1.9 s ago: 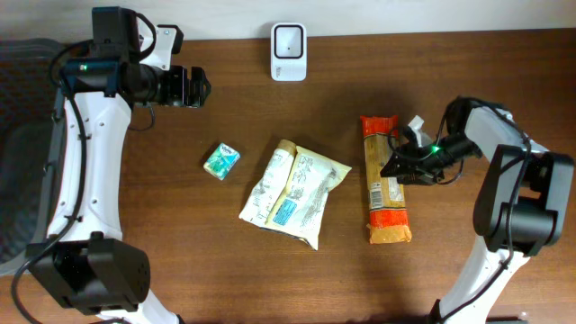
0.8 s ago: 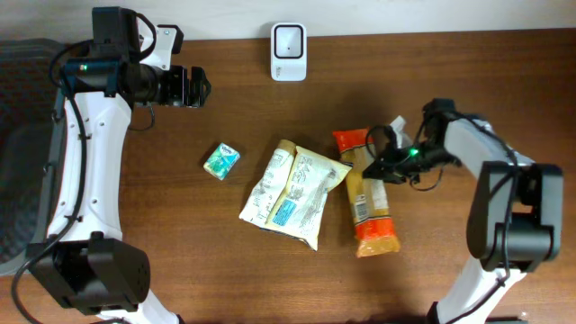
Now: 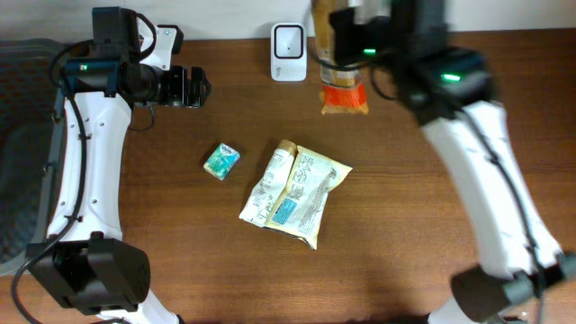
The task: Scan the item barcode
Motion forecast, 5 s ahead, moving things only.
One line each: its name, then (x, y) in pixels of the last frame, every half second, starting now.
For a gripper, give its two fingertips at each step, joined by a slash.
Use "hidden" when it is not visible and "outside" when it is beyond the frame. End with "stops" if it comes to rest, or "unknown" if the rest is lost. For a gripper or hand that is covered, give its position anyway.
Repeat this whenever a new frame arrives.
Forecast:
orange spaghetti packet: (337, 40) (291, 21) (267, 26) (325, 71) (459, 158) (464, 184) stops
pale pouch with blue label: (304, 195) (304, 195) (304, 195) (304, 195) (304, 195) (304, 195) (309, 194) (328, 189) (339, 190) (341, 195) (343, 195)
right gripper: (329, 20)/(333, 36) (281, 12)/(289, 18) (265, 22)/(272, 28) (323, 61)/(329, 65) (432, 131)/(439, 137) (351, 164)/(359, 169) (287, 206)/(299, 210) (311, 182)/(319, 186) (340, 179)/(356, 183) (358, 186)/(380, 190) (355, 176)/(370, 179)

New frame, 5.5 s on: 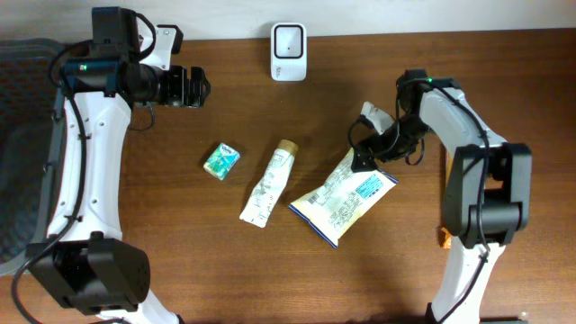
pale pouch with blue label: (345, 195) (326, 212) (349, 124) (329, 7) (307, 13) (304, 18) (339, 54) (434, 175) stops
white tube with gold cap: (269, 184) (269, 184) (269, 184) (269, 184) (269, 184) (269, 184) (269, 184) (269, 184) (269, 184) (273, 184) (291, 176)
right gripper: (353, 167)/(361, 169) (339, 191)/(346, 193) (379, 107)/(385, 113) (330, 7)/(339, 9) (301, 7)/(308, 14) (298, 13)/(306, 18) (340, 70)/(347, 65) (409, 155)/(417, 160) (296, 145)/(304, 150) (269, 186)/(283, 187) (286, 183)/(294, 184)

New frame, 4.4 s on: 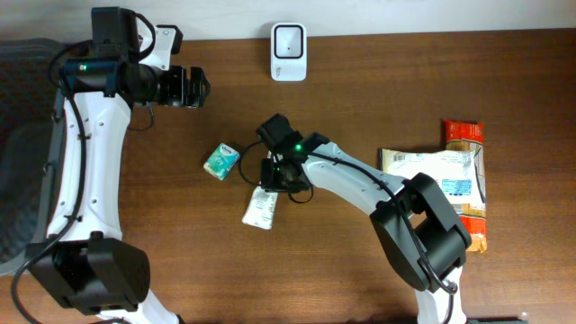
white tube with gold cap: (268, 185) (293, 176) (280, 176) (303, 108) (307, 65) (310, 32) (347, 99) (384, 176) stops
small teal tissue pack: (221, 161) (221, 161) (221, 161) (221, 161) (221, 161) (221, 161) (221, 161) (224, 163) (239, 173) (254, 183) (262, 166)
right gripper: (265, 186)/(280, 188) (287, 184)/(295, 184) (281, 179)/(287, 183) (306, 121)/(312, 128) (303, 72)/(312, 76) (301, 33)/(312, 35) (337, 109)/(351, 106) (366, 174)/(387, 177) (314, 171)/(333, 176) (262, 168)/(280, 175) (260, 162)/(274, 168)

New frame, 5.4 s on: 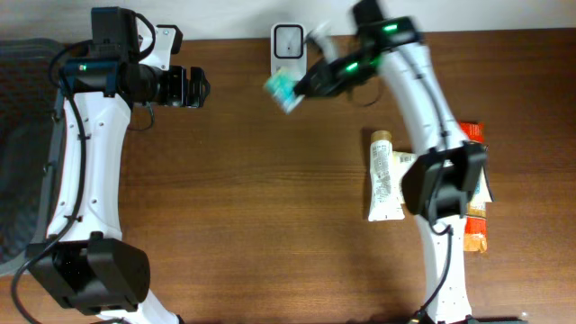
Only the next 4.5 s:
small teal tissue pack: (284, 90) (320, 54) hidden hidden (361, 104) (421, 137) stops
left gripper: (209, 84)/(209, 91) (209, 84)/(209, 91) (209, 84)/(209, 91) (209, 84)/(209, 91) (209, 84)/(209, 91) (209, 84)/(209, 91) (209, 84)/(209, 91) (209, 84)/(209, 91) (206, 89)/(206, 96) (125, 176)/(189, 180)
right gripper: (294, 88)/(300, 94) (328, 57)/(333, 62) (306, 24)/(314, 27) (304, 34)/(314, 41) (358, 91)/(374, 102) (414, 123)/(445, 128) (415, 158)/(457, 162) (412, 191)/(463, 193) stops

